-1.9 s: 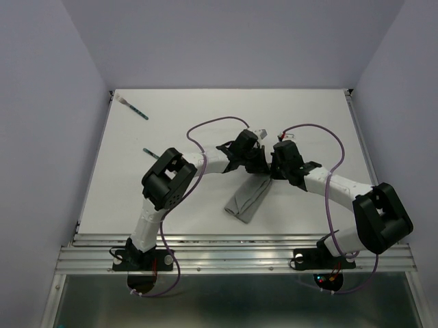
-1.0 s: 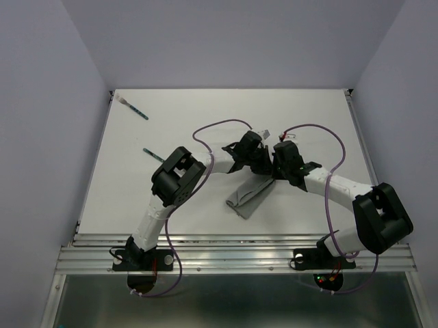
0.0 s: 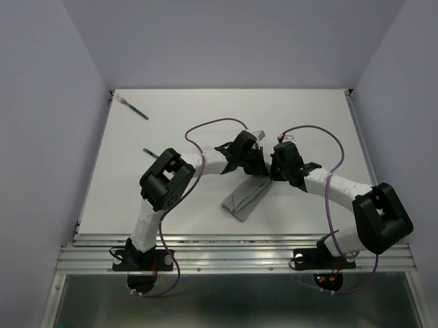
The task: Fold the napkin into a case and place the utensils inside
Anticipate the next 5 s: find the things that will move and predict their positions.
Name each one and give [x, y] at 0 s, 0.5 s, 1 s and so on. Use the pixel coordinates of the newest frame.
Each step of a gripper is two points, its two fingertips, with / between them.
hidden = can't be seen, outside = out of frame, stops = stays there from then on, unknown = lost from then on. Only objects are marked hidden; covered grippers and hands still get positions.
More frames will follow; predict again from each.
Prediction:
robot's left gripper: [268, 174]/[268, 174] [272, 177]/[272, 177] [270, 177]/[270, 177] [271, 173]/[271, 173] [271, 174]/[271, 174] [273, 175]/[273, 175] [276, 176]/[276, 176] [275, 176]/[275, 176] [276, 174]/[276, 174] [262, 169]/[262, 169] [239, 179]/[242, 179]
robot's right gripper: [272, 172]/[272, 172] [272, 173]/[272, 173] [271, 173]/[277, 173] [275, 163]/[278, 164] [276, 172]/[279, 173] [278, 172]/[278, 172] [277, 170]/[277, 170] [277, 172]/[277, 172] [276, 167]/[280, 168] [271, 181]/[279, 183] [264, 197]/[270, 199]

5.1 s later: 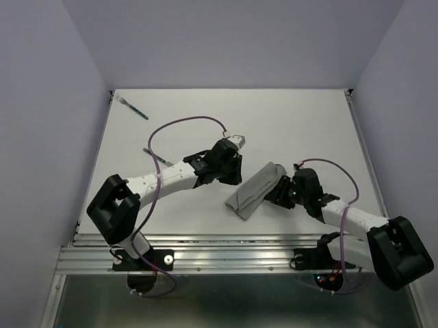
grey cloth napkin: [255, 191] [255, 189] [244, 177] stops
robot's left gripper: [238, 180]/[241, 180] [237, 179]/[239, 179] [231, 179]/[233, 179] [229, 186]/[237, 189] [233, 189]/[242, 195] [233, 192]/[236, 194] [234, 193]/[234, 193] [239, 192]/[239, 192] [244, 193]/[244, 193] [247, 193]/[247, 193] [249, 194]/[249, 194]
robot's right gripper: [264, 197]/[269, 200] [264, 194]/[264, 194] [255, 177]/[258, 178] [260, 178]/[264, 180] [261, 184]/[266, 187] [259, 184]/[264, 187] [249, 187]/[255, 190] [248, 189]/[248, 189] [248, 189]/[248, 189] [248, 188]/[248, 188] [251, 187]/[254, 188]

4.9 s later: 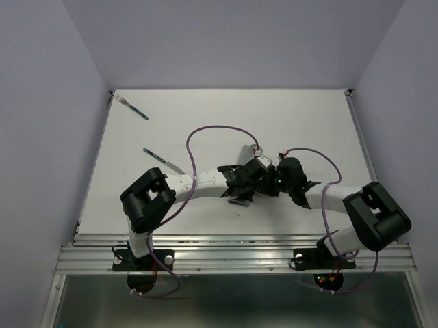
robot's left gripper: [249, 194]/[249, 194] [250, 194]/[250, 194] [250, 194]/[250, 194] [251, 194]/[251, 194] [245, 190]/[258, 197] [243, 186]/[243, 186] [244, 202]/[244, 202] [249, 202]/[249, 202] [249, 201]/[249, 201] [239, 184]/[239, 184] [247, 184]/[247, 184]
robot's right gripper: [250, 187]/[252, 188] [253, 184]/[260, 189] [248, 183]/[255, 188] [248, 186]/[249, 186] [249, 187]/[249, 187] [248, 189]/[248, 189] [244, 187]/[250, 190] [248, 195]/[254, 198] [249, 200]/[249, 200] [251, 201]/[251, 201] [253, 204]/[253, 204]

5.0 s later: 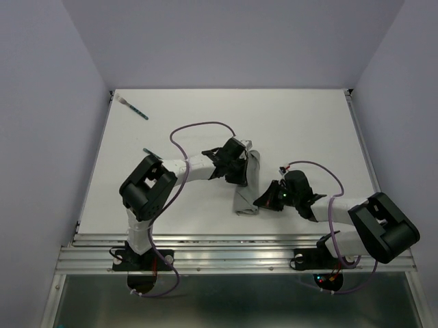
robot's left gripper: [247, 184]/[247, 184] [255, 179]/[255, 179] [259, 177]/[259, 177] [258, 163]/[258, 163] [254, 171]/[254, 171] [259, 169]/[259, 169] [263, 166]/[263, 166] [258, 157]/[258, 157] [252, 154]/[252, 154] [252, 155]/[252, 155] [255, 153]/[255, 153]

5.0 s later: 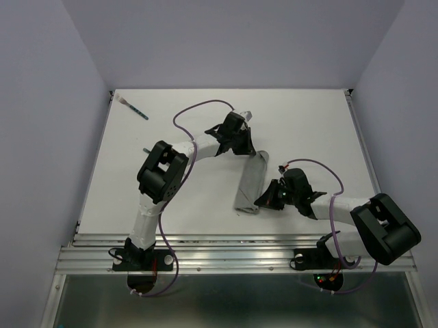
grey cloth napkin: [252, 182] [252, 182] [248, 181] [244, 178] [240, 175] [240, 175] [240, 175] [242, 175] [247, 174] [262, 178] [271, 182]
robot's left gripper: [255, 153]/[255, 153] [257, 157]/[257, 157] [257, 155]/[257, 155] [251, 141]/[251, 141] [238, 153]/[247, 154] [245, 173]/[260, 177] [244, 179]/[255, 183] [246, 181]/[252, 183] [249, 180]/[250, 181] [267, 176]/[267, 176] [272, 181]/[273, 182]
robot's right gripper: [255, 203]/[255, 203] [255, 203]/[255, 203] [255, 203]/[255, 203] [242, 191]/[247, 194] [267, 172]/[281, 179] [281, 180]/[296, 188] [281, 181]/[296, 189] [280, 181]/[295, 189] [281, 180]/[295, 188] [285, 177]/[299, 185] [296, 173]/[310, 183]

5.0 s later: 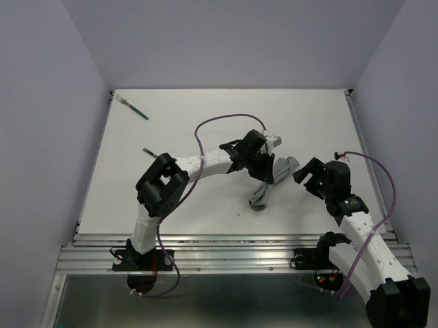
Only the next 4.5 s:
grey cloth napkin: [271, 182] [267, 180] [261, 178] [255, 175] [251, 173] [251, 173] [251, 173] [251, 172] [251, 172] [256, 164]
robot's left gripper: [272, 181]/[273, 182] [266, 178]/[266, 178] [256, 175]/[257, 175] [245, 172]/[249, 171] [226, 162]/[233, 161] [236, 174]/[236, 174] [233, 184]/[233, 184] [234, 174]/[234, 174] [233, 189]/[233, 189] [241, 181]/[241, 181]
robot's right gripper: [296, 173]/[310, 183] [296, 174]/[310, 184] [295, 175]/[310, 185] [295, 176]/[310, 186] [290, 177]/[302, 184] [269, 158]/[269, 158] [260, 153]/[260, 153] [261, 144]/[261, 144] [262, 151]/[262, 151] [266, 144]/[266, 144]

